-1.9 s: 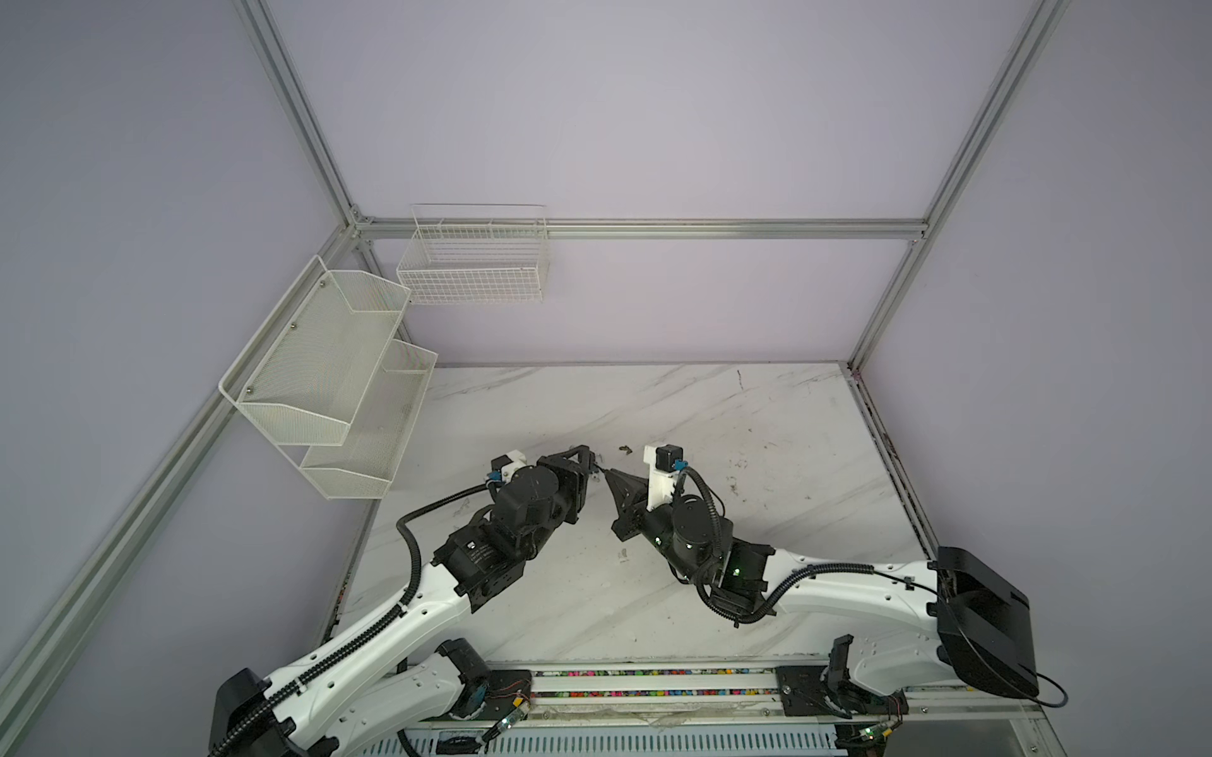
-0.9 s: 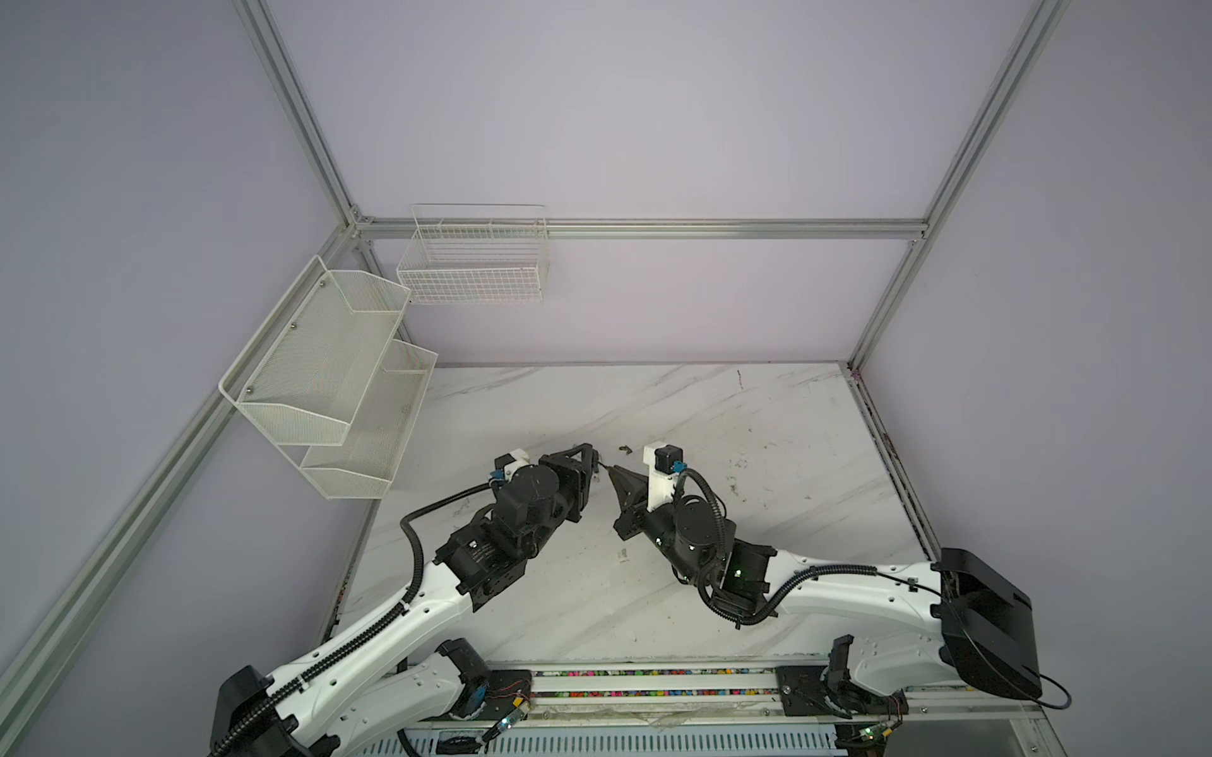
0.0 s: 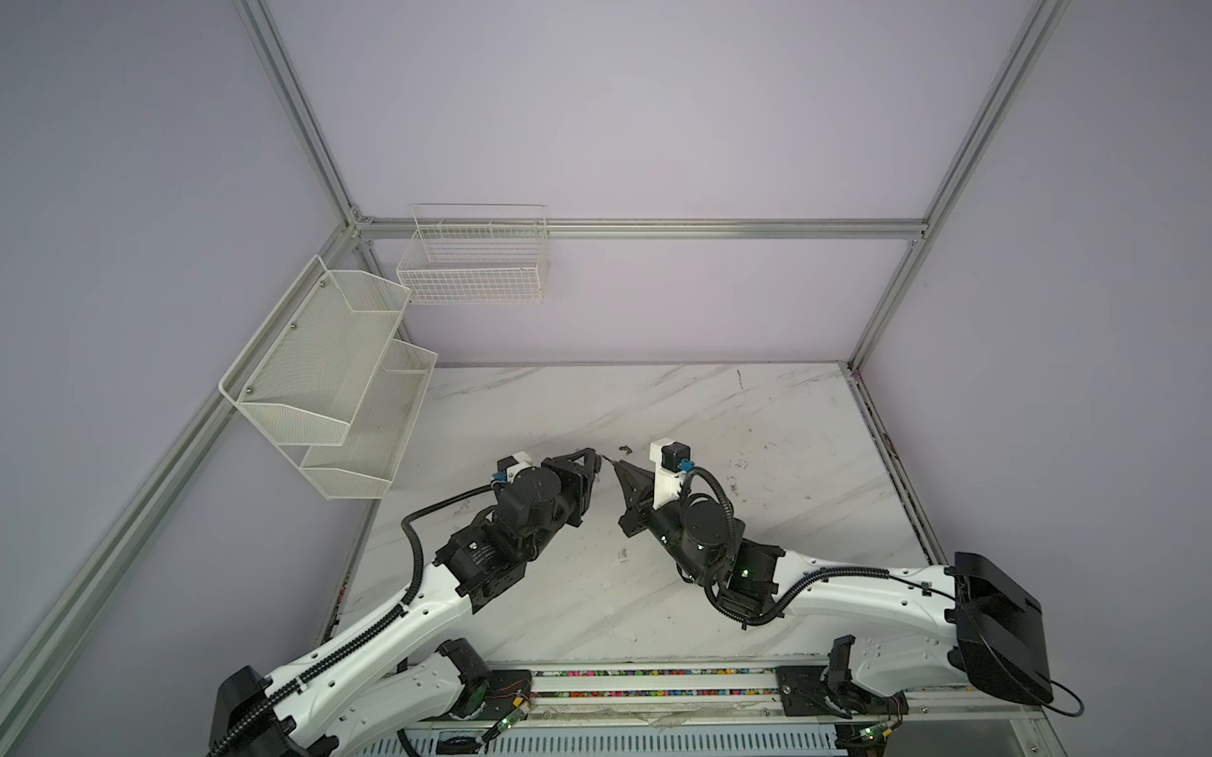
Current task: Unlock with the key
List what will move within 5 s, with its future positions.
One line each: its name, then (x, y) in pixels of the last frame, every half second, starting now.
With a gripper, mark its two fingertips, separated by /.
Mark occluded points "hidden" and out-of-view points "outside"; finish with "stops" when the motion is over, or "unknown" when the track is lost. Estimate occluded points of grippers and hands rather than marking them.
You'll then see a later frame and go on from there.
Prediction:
black padlock: (597, 460) (595, 462) (595, 463) (595, 463) (595, 462) hidden (587, 433) (587, 435) (578, 449) (598, 468) (623, 478)
robot's left gripper: (592, 465)/(593, 452) (588, 466)/(588, 453) (587, 466)/(587, 453) (588, 467)/(589, 454) (589, 467)/(590, 453) (590, 466)/(592, 453) (592, 448)/(592, 436) (599, 441)/(600, 429) (583, 465)/(592, 456) (597, 470)/(612, 473) (616, 480)/(629, 488)
robot's right gripper: (617, 466)/(618, 465) (613, 474)/(615, 473) (608, 477)/(610, 476) (607, 477)/(608, 476) (603, 472)/(605, 471) (594, 470)/(595, 469) (595, 450)/(596, 450) (604, 442)/(605, 443) (612, 453)/(636, 454) (642, 442)/(677, 437) (627, 461)/(668, 451)

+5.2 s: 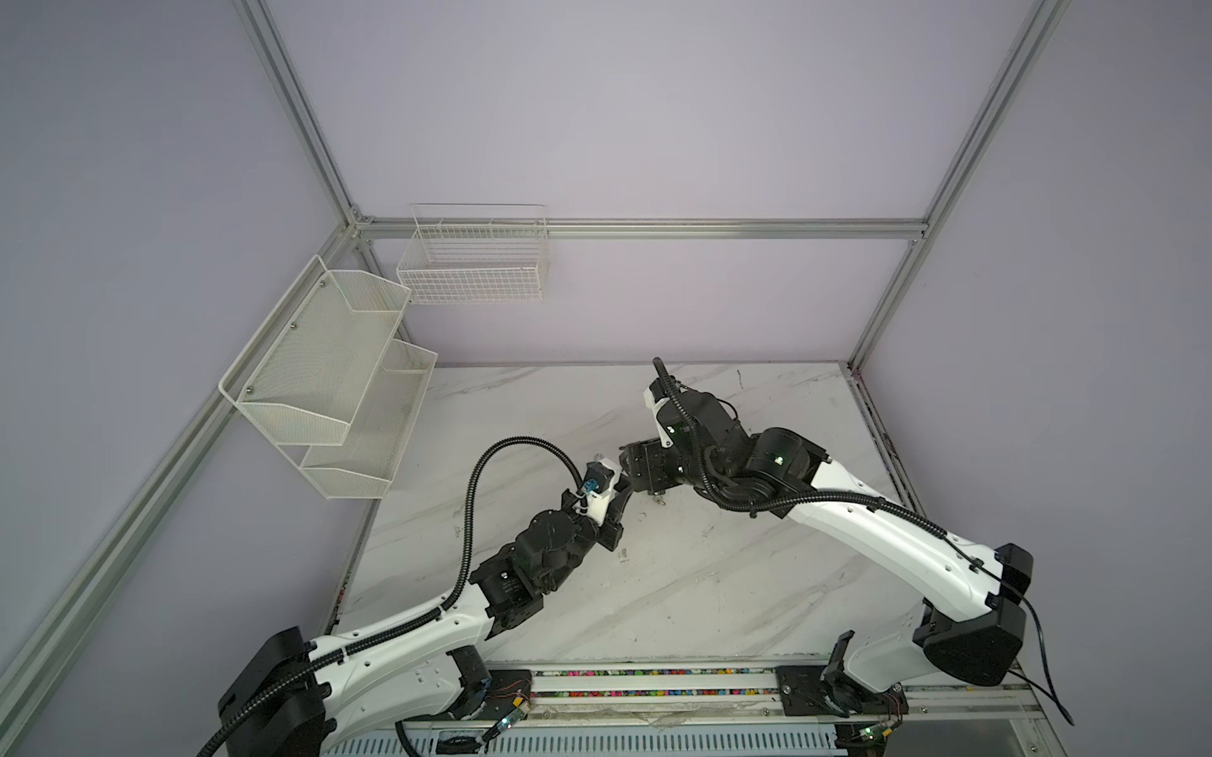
black padlock: (625, 479) (629, 481) (631, 482) (630, 482) (627, 490) hidden hidden hidden hidden (623, 528) (623, 528)
robot's left gripper: (619, 477)/(632, 485) (620, 477)/(633, 486) (621, 479)/(634, 489) (619, 476)/(632, 485) (615, 492)/(628, 497) (619, 521)/(633, 521) (616, 535)/(630, 535) (621, 531)/(634, 530) (620, 531)/(633, 530) (611, 515)/(639, 509) (461, 456)/(510, 430)
robot's right gripper: (621, 461)/(663, 449) (625, 459)/(666, 447) (639, 453)/(678, 442) (644, 467)/(681, 454) (677, 445)/(724, 439) (685, 471)/(728, 474) (691, 464)/(731, 472) (696, 464)/(734, 473) (695, 464)/(733, 475) (696, 461)/(734, 471) (744, 405)/(789, 420)

